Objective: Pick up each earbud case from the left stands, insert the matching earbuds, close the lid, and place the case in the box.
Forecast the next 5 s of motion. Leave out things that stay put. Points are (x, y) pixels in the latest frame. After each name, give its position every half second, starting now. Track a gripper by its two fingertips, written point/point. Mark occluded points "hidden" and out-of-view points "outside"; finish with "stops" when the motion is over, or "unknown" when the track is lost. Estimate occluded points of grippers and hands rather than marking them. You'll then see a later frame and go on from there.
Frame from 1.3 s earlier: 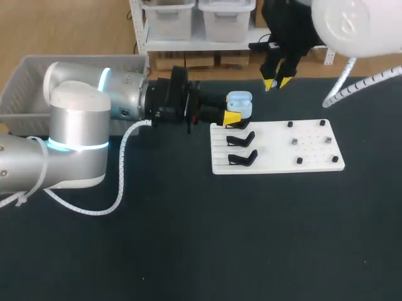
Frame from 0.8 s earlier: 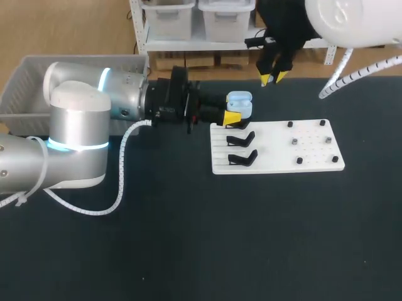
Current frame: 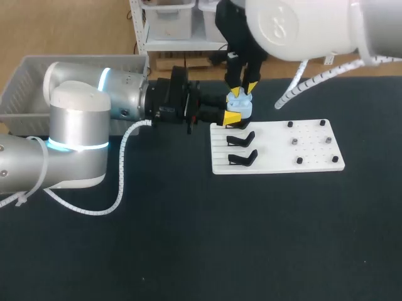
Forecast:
light blue earbud case: (239, 105) (239, 105) (239, 105) (239, 105) (239, 105) (239, 105) (239, 105) (239, 106) (223, 93) (195, 71) (119, 50)
light blue earbud: (241, 93) (237, 97) (236, 99) (236, 99) (235, 100) (234, 102) (234, 103) hidden hidden hidden hidden
robot's left gripper: (241, 107)/(240, 115) (241, 107)/(240, 115) (241, 107)/(240, 115) (241, 107)/(240, 115) (241, 107)/(240, 115) (241, 107)/(240, 115) (241, 107)/(240, 115) (241, 107)/(240, 115) (241, 107)/(240, 115) (209, 78)/(209, 86) (107, 49)/(110, 56)
robot's right gripper: (238, 94)/(245, 92) (233, 100)/(240, 98) (232, 100)/(240, 98) (233, 100)/(240, 98) (232, 102)/(239, 99) (223, 95)/(246, 88) (240, 68)/(281, 68) (244, 92)/(284, 91) (241, 91)/(282, 89) (251, 70)/(294, 68) (253, 74)/(297, 72)

